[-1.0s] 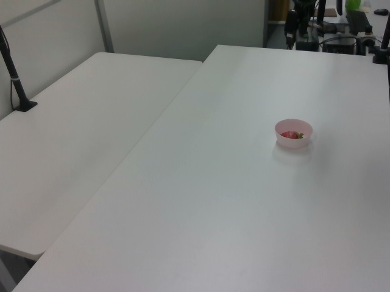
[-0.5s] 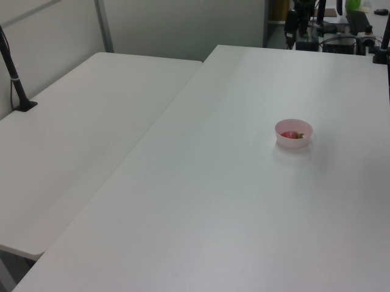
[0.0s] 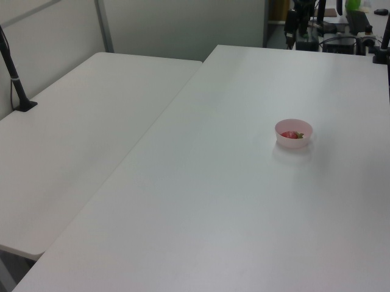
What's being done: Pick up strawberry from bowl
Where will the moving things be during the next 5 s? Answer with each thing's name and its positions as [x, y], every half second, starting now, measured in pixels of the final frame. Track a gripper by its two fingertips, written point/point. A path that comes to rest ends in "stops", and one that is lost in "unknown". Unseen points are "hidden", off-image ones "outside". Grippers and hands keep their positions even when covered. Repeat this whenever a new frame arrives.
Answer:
gripper: [302, 34]/[290, 45] [311, 44]/[307, 55] [307, 83]/[304, 95] [300, 111]/[296, 120] [294, 123]/[290, 132] [291, 133]/[286, 142] [290, 134]/[286, 142] [287, 123]/[283, 130] [286, 120]/[282, 128] [293, 129]/[290, 139] [297, 134]/[293, 146]

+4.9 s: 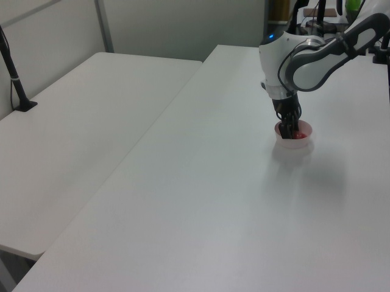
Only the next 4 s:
red strawberry: [296, 136] [294, 136] [293, 123] [292, 93] [304, 86] [303, 98] stops
gripper: [296, 133]/[292, 145] [296, 137]/[293, 144] [293, 127]/[290, 133] [290, 94]/[288, 100] [304, 86]/[303, 91] [303, 99]/[301, 106] [305, 72]/[297, 84] [311, 32]/[297, 42] [311, 28]/[298, 39]

